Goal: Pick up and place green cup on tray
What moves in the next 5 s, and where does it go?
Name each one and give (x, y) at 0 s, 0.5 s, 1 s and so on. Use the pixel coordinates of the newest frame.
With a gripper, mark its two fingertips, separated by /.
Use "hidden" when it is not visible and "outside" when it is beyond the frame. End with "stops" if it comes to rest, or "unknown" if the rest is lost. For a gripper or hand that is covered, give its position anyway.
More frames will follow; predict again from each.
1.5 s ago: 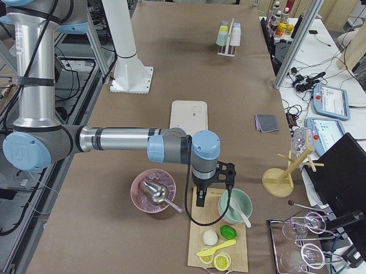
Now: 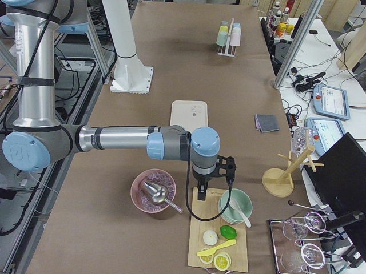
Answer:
robot's left gripper: outside outside outside outside outside outside outside outside/(218, 2) (213, 14)/(215, 18) (209, 24)/(207, 28) (204, 34)/(196, 40)
robot's right gripper: (204, 175)/(202, 196) (204, 173)/(203, 194) (204, 171)/(203, 192) (204, 160)/(204, 181) (207, 144)/(206, 162) (203, 137)/(202, 153) (196, 134)/(195, 148) (191, 135)/(191, 148) (190, 138)/(190, 146) (190, 139)/(190, 144) (191, 139)/(191, 142)

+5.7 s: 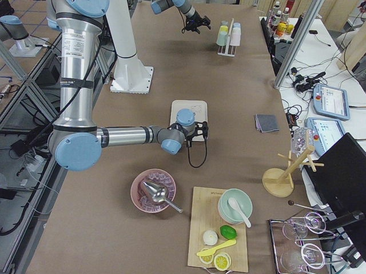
cream rectangular tray: (189, 121) (187, 120) (192, 106) (197, 90) (201, 80) (203, 79) (204, 77) (205, 76) (203, 78) stops
robot's left gripper: (210, 29)/(200, 33) (214, 31)/(206, 31) (214, 33)/(208, 31) (214, 37)/(209, 33) (217, 40)/(212, 36) (218, 40)/(213, 35) (221, 41)/(216, 37) (224, 42)/(219, 37) (228, 42)/(223, 37) (230, 40)/(225, 34) (231, 40)/(225, 34)
robot's right gripper: (190, 140)/(190, 142) (190, 140)/(190, 141) (189, 136)/(189, 137) (199, 109)/(199, 109) (202, 94)/(202, 94) (207, 91)/(207, 92) (209, 90)/(209, 90) (207, 90)/(207, 91) (205, 93)/(205, 93) stops

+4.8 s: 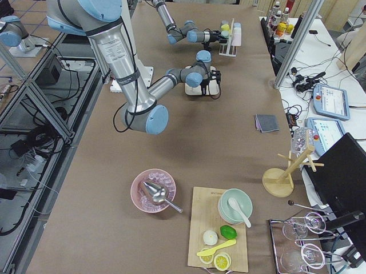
green cup: (224, 37) (224, 37) (225, 34) (225, 32) (225, 32) (224, 31) (223, 31) (222, 30) (221, 28) (219, 30) (218, 33)
robot's left gripper: (230, 39)/(225, 34) (231, 40)/(225, 35) (231, 39)/(227, 34) (233, 36)/(229, 31) (232, 34)/(229, 30) (231, 35)/(227, 31) (229, 37)/(226, 33) (228, 36)/(225, 32) (226, 34)/(224, 30) (225, 26)/(224, 23) (225, 26)/(223, 28)
robot's right gripper: (204, 95)/(204, 96) (204, 96)/(204, 96) (204, 96)/(204, 97) (204, 96)/(204, 98) (209, 100)/(209, 103) (222, 110)/(221, 118) (232, 125)/(232, 139) (213, 157)/(213, 174) (193, 178)/(191, 198) (190, 180)/(187, 200) (190, 180)/(187, 200)

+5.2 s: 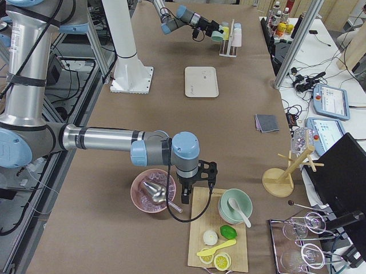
green cup: (217, 35) (216, 46) (215, 57) (212, 65) (208, 70) (204, 75) (205, 76) (206, 76) (206, 77) stops
robot's left gripper: (224, 33)/(220, 38) (221, 49)/(214, 56) (220, 59)/(212, 65) (217, 71)/(209, 75) (210, 78)/(202, 80) (209, 80)/(201, 82) stops

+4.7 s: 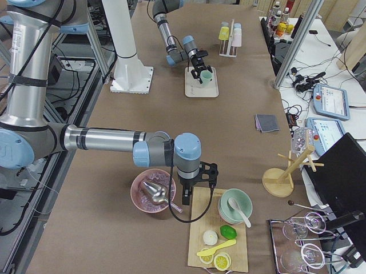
robot's left gripper: (211, 81)/(202, 84) (211, 81)/(202, 84) (212, 79)/(201, 83) (213, 76)/(201, 79) (220, 68)/(208, 72) (231, 60)/(219, 67) (249, 40)/(241, 49) (249, 16)/(245, 23) (235, 2)/(234, 7) (215, 1)/(214, 6) outside/(207, 4)

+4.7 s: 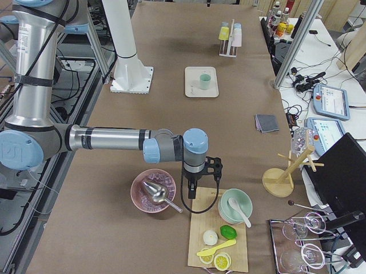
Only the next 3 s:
robot's left gripper: (210, 2)/(208, 6) outside/(207, 1) outside outside stops

